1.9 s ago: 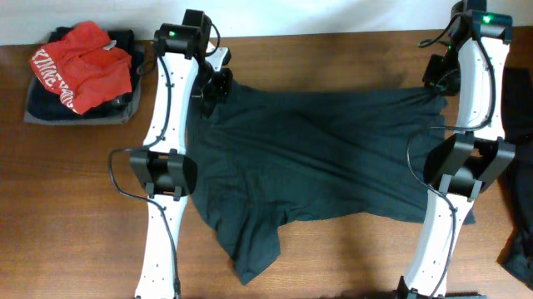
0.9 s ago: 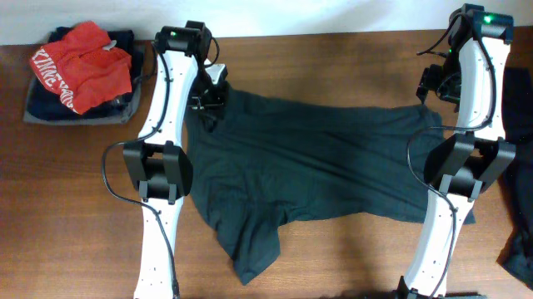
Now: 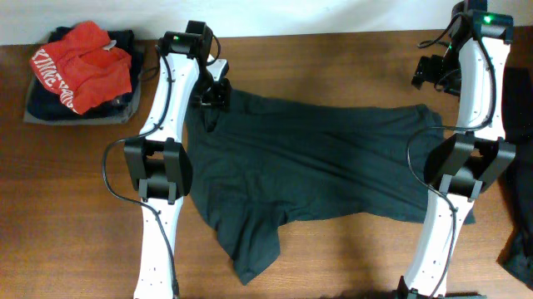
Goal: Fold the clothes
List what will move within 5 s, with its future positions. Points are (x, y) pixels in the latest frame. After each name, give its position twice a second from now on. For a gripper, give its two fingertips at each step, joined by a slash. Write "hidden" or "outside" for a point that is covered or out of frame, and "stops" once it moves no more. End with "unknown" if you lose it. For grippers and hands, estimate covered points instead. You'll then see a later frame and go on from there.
robot's left gripper: (211, 109)/(228, 109) (212, 103)/(228, 105) (211, 107)/(227, 114) (213, 104)/(231, 116) (213, 100)/(228, 115) (223, 120)/(225, 121) (235, 128)/(235, 128) (210, 112)/(221, 117) (197, 120)/(223, 132) (199, 110)/(230, 118) (198, 107)/(231, 116)
robot's right gripper: (420, 87)/(459, 99) (416, 89)/(455, 100) (415, 92)/(454, 103) (415, 92)/(454, 103) (415, 92)/(454, 103) (415, 93)/(454, 103) (414, 93)/(453, 104) (413, 98)/(453, 109) (404, 94)/(442, 107) (403, 84)/(438, 93) (396, 98)/(431, 103)

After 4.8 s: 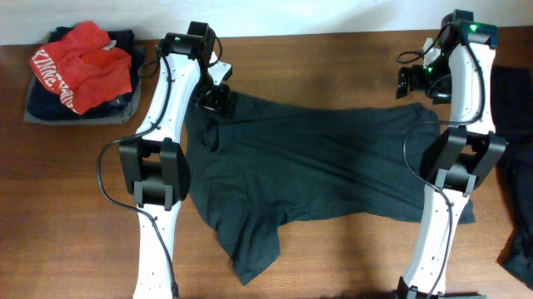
robot's right gripper: (397, 96)/(433, 101) (395, 103)/(430, 108) (401, 107)/(423, 110) (412, 112)/(417, 112) (423, 112)/(423, 112) (426, 118)/(429, 118) (423, 133)/(429, 135) (423, 146)/(433, 149) (417, 111)/(446, 120) (404, 108)/(434, 110) (404, 111)/(426, 112)

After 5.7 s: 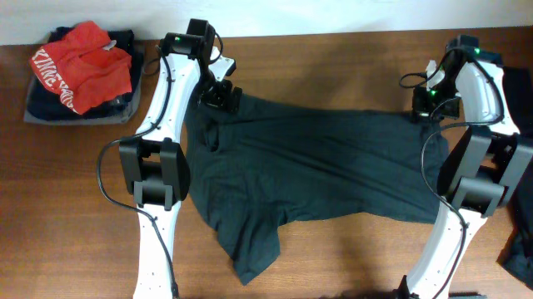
robot's left gripper: (204, 103)/(236, 111) (204, 104)/(236, 112) (198, 114)/(212, 118) (179, 116)/(194, 120) (233, 113)/(247, 118) (252, 118)/(257, 121) (236, 131)/(241, 133) (233, 138)/(238, 140) (212, 137)/(217, 138) (209, 136)/(215, 138) (205, 135)/(213, 138)
robot's right gripper: (418, 119)/(418, 119) (424, 148)/(424, 148) (452, 151)/(452, 151) (437, 146)/(478, 162) (439, 144)/(462, 155) (439, 144)/(458, 153) (441, 132)/(452, 137) (438, 129)/(446, 132) (430, 134)/(437, 138) (428, 125)/(432, 128) (434, 103)/(437, 104)

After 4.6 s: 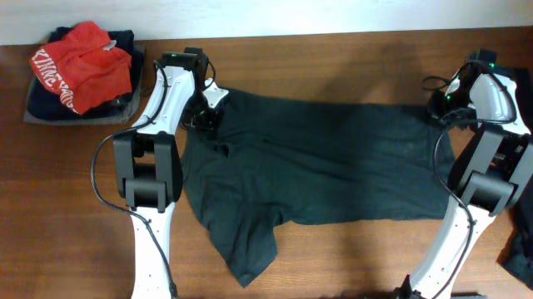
dark green T-shirt: (308, 164) (308, 159) (286, 156) (285, 155) (285, 155) (286, 155) (293, 153) (322, 147) (332, 147) stops
robot's left gripper: (209, 136)/(214, 138) (204, 135)/(214, 138) (174, 131)/(193, 140) (183, 120)/(205, 131) (213, 102)/(246, 114) (213, 103)/(246, 114) (213, 104)/(246, 115) (212, 107)/(246, 118) (213, 107)/(246, 118) (193, 89)/(233, 101) (172, 98)/(218, 104)
robot's right gripper: (429, 120)/(432, 122) (434, 103)/(437, 105) (451, 110)/(459, 114) (465, 85)/(480, 92) (395, 90)/(395, 90) (380, 112)/(380, 112) (393, 106)/(393, 106) (412, 100)/(442, 109) (440, 73)/(479, 85) (467, 38)/(512, 56) (473, 89)/(525, 111)

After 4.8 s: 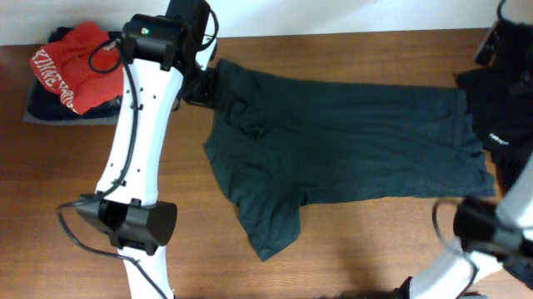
robot's left gripper: (171, 95)/(217, 103) (173, 132)/(220, 135) (199, 197)/(240, 189) (213, 217)/(249, 201) (227, 220)/(261, 205) (233, 214)/(259, 201) (245, 206)/(247, 206) stops
robot's right gripper: (478, 57)/(530, 78) (461, 115)/(510, 136) (460, 116)/(509, 139) (462, 111)/(511, 134) (463, 110)/(512, 133) (464, 110)/(512, 133) (496, 132)/outside (472, 159)/(499, 192) (488, 169)/(510, 204) (480, 177)/(498, 207) (482, 181)/(499, 208)

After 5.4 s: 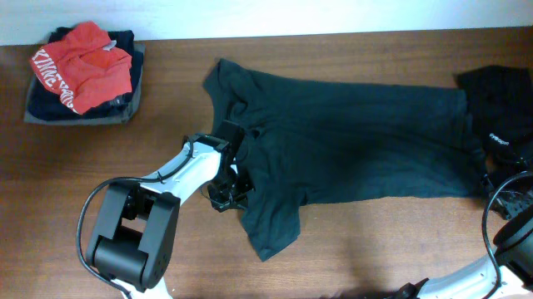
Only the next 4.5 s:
dark green T-shirt: (332, 145) (332, 145) (332, 145) (332, 145) (332, 144) (330, 135) (320, 115) (315, 109) (312, 106) (310, 103)
robot's left gripper: (245, 207)/(245, 207) (243, 206)/(243, 206) (244, 206)/(244, 206) (245, 207)/(245, 207) (246, 201)/(246, 201) (244, 165)/(244, 165) (211, 119)/(211, 119) (210, 90)/(210, 90) (209, 89)/(209, 89) (202, 81)/(204, 80)
robot's right gripper: (482, 187)/(496, 209) (485, 190)/(495, 207) (476, 182)/(488, 198) (479, 186)/(485, 194) (476, 194)/(476, 194) (474, 184)/(474, 184) (473, 152)/(473, 152) (446, 116)/(446, 116) (446, 115)/(446, 115) (453, 108)/(454, 108)

